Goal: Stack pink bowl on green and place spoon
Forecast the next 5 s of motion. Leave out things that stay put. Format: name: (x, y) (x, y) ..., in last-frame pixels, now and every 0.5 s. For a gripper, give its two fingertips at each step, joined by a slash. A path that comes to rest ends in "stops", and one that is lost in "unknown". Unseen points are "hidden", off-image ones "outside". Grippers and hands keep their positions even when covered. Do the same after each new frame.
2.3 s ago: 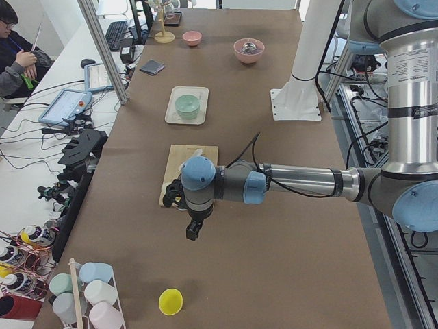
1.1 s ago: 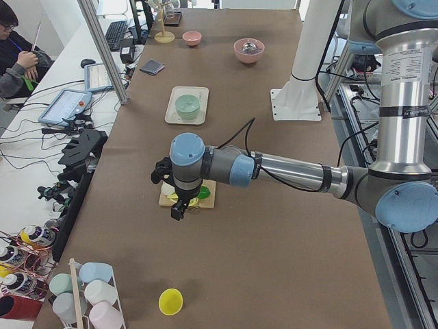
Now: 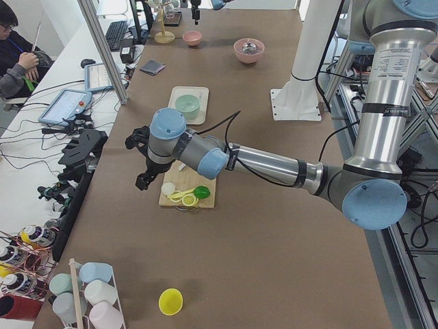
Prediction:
small pink bowl: (192, 38) (192, 38) (192, 38) (192, 38) (190, 39) (188, 40) (185, 42) (185, 55) (184, 71) (184, 87) (186, 96)
robot's right gripper: (197, 22)/(195, 17) (195, 31)/(194, 26) (196, 31)/(196, 27) (196, 31)/(196, 27) (197, 32)/(197, 29) (195, 31)/(195, 31) (186, 30)/(186, 30) (179, 46)/(179, 46) (183, 63)/(183, 62) (187, 80)/(188, 80) (189, 89)/(189, 88)

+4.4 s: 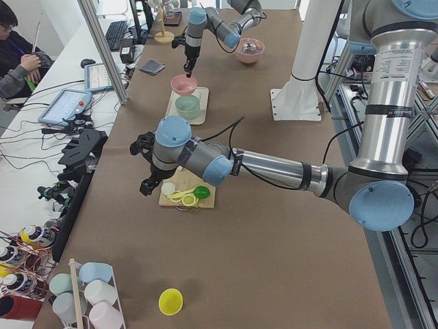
small pink bowl: (184, 85) (185, 94) (186, 100) stops
robot's left gripper: (149, 192)/(168, 176) (149, 192)/(168, 176) (149, 192)/(168, 176) (149, 192)/(168, 176) (149, 192)/(168, 176) (150, 193)/(168, 176) (150, 193)/(168, 177) (150, 193)/(168, 177) (152, 192)/(168, 174) (161, 171)/(167, 150) (174, 160)/(171, 143)
robot's right gripper: (187, 76)/(188, 76) (188, 88)/(189, 88) (189, 89)/(190, 89) (190, 90)/(191, 90) (192, 91)/(192, 91) (191, 91)/(191, 91) (190, 92)/(190, 92) (189, 94)/(191, 91) (187, 87)/(191, 79) (182, 60)/(184, 51) (181, 29)/(182, 22)

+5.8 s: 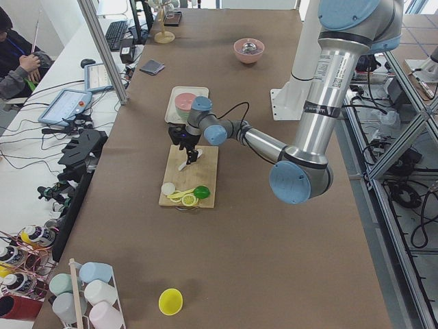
white spoon: (192, 158) (192, 158) (192, 159) (191, 155) (186, 133) (184, 119) (185, 112) (186, 106) (187, 103) (188, 104) hidden
robot's left gripper: (188, 164)/(182, 151) (186, 168)/(181, 157) (185, 167)/(182, 162) (184, 164)/(183, 161) (181, 146)/(180, 143) (173, 119)/(171, 117) (168, 108)/(166, 106) (175, 109)/(174, 107) (180, 107)/(179, 105) (183, 106)/(178, 99) (183, 107)/(180, 95)
robot's right gripper: (201, 6)/outside (202, 4)/outside (202, 4)/outside (202, 4)/outside (205, 4)/outside (214, 7)/outside stops

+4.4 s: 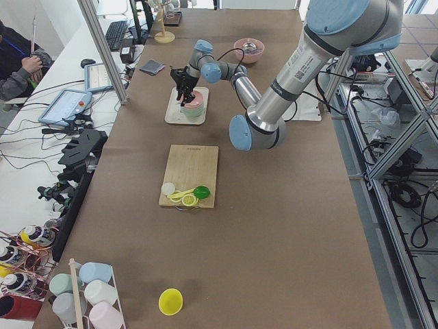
robot's left gripper: (181, 106)/(179, 102) (184, 104)/(179, 93) (172, 126)/(175, 113) (159, 172)/(171, 157) (182, 223)/(194, 202) (197, 242)/(203, 218) (202, 246)/(208, 221) stops

